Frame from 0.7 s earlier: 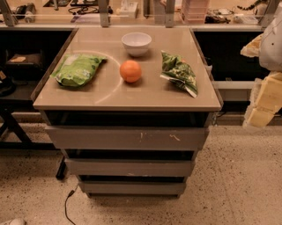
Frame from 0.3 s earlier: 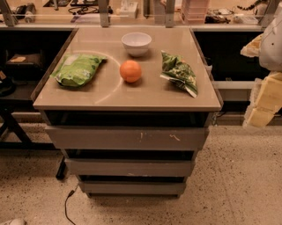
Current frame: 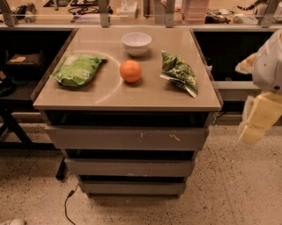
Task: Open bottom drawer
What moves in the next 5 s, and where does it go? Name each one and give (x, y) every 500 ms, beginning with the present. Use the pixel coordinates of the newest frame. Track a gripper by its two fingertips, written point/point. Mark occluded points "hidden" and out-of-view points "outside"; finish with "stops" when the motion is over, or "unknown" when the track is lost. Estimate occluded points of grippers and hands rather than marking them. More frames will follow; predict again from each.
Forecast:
robot gripper with yellow fingers: (236, 69)/(243, 145) (206, 102)/(209, 178) (192, 122)/(192, 197) (185, 136)/(185, 208) (169, 155)/(165, 219) (154, 169)/(148, 223) (151, 172)/(144, 223) (147, 177)/(140, 223) (149, 181)/(142, 223) (151, 185)/(143, 223) (151, 186)/(143, 223)

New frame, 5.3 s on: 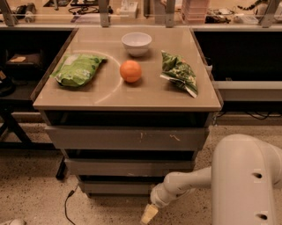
gray drawer: (132, 187) (132, 187) (132, 187) (132, 187) (132, 187) (132, 189) (132, 191) (131, 195) (130, 201) stops
robot gripper with yellow fingers: (151, 186)/(143, 223) (154, 183)/(145, 219) (156, 180)/(147, 214) (157, 179)/(147, 214) (156, 181)/(147, 215) (158, 185)/(149, 219) (160, 190)/(152, 223) (162, 197)/(155, 223) (166, 212)/(160, 223) (164, 214)/(158, 223) (172, 218)/(164, 223)

